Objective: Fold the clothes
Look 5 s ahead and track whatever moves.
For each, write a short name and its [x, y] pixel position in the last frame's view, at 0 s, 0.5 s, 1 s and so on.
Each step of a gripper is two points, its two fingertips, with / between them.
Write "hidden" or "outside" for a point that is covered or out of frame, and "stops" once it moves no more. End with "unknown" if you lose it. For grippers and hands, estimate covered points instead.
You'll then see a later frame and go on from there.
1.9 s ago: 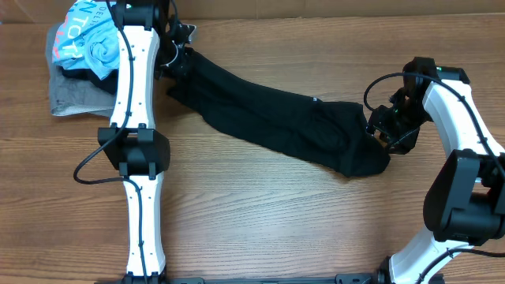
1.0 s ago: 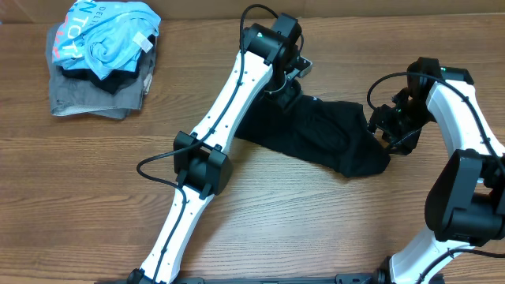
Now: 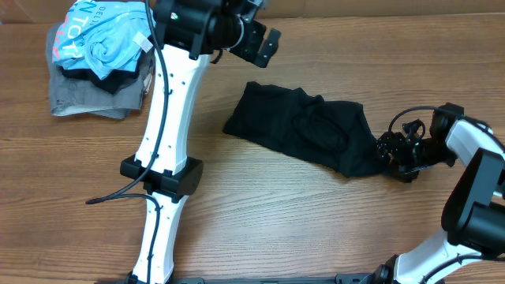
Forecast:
black garment: [309, 129] [326, 131] [343, 130] [342, 127] [328, 129] stops
robot's left gripper: [238, 30]/[276, 48] [213, 27]/[252, 42] [203, 27]/[243, 40] [201, 26]/[241, 40] [197, 26]/[237, 39] [244, 56]/[275, 72] [250, 54]/[281, 66] [184, 45]/[217, 45] [175, 46]/[207, 45] stops
robot's right gripper: [364, 154]/[380, 171] [372, 154]/[373, 154] [416, 130]/[416, 130] [328, 103]/[332, 103] [280, 106]/[313, 110] [382, 66]/[416, 89] [365, 105]/[385, 116] [308, 125]/[334, 125] [299, 132]/[327, 124] [304, 143]/[318, 137] [305, 120]/[305, 120]

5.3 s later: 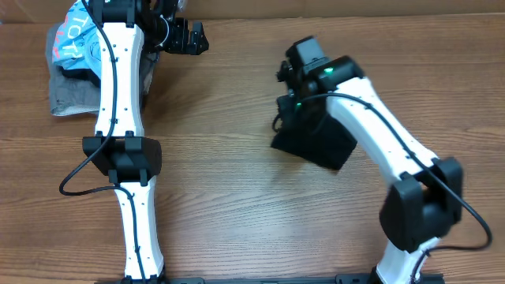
robot's left gripper: [175, 46]/[208, 46] [175, 46]/[208, 46] [175, 46]/[208, 46] [175, 46]/[208, 46] [175, 46]/[208, 46] [175, 46]/[208, 46] [179, 49]/[212, 50] [260, 75]/[283, 91] [279, 104]/[302, 121] [274, 120]/[300, 132] [303, 126]/[313, 131]
robot's right gripper: [288, 120]/[288, 120] [250, 143]/[269, 137] [279, 97]/[312, 88] [284, 124]/[311, 110] [319, 105]/[323, 103] [309, 82]/[311, 81] [276, 73]/[314, 68] [374, 37]/[417, 52] [378, 38]/[420, 55] stops

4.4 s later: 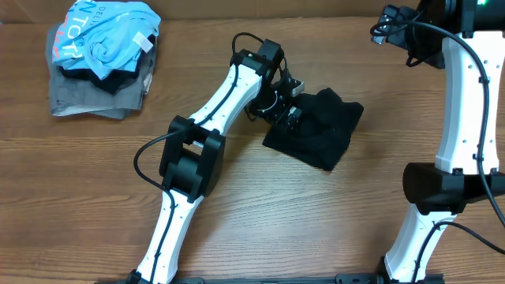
black garment: [313, 128] [323, 128] [333, 129] [266, 90] [179, 41] [110, 4] [107, 17] [103, 30] [103, 31] [103, 31] [105, 52]
light blue printed shirt: [105, 37] [105, 37] [105, 37] [105, 37] [105, 37] [105, 38] [108, 40] [110, 42] [110, 42] [110, 42] [114, 45]
robot's left gripper: [273, 118]/[299, 131] [298, 125]/[315, 135] [312, 122]/[313, 122] [259, 37]/[260, 37] outside outside outside [84, 53]/[94, 43] [62, 49]/[85, 36] outside [100, 52]/[127, 51]

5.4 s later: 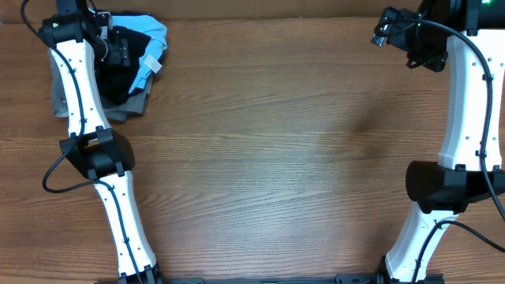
robot's left gripper: [103, 68]/[131, 64] [93, 49]/[129, 44] outside outside stops
robot's right gripper: [374, 41]/[414, 59] [374, 41]/[414, 58] [374, 33]/[415, 49] [445, 43]/outside [457, 54]/outside [467, 91]/outside [400, 130]/[443, 134] [388, 146]/[424, 151] [377, 155]/[410, 163] stops

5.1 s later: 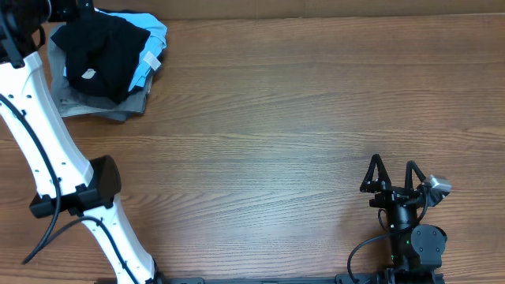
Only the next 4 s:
robot's left gripper: outside [65, 69]/[122, 69] [86, 90]/[140, 94] [114, 153]/[160, 153] [118, 169]/[161, 165] stops

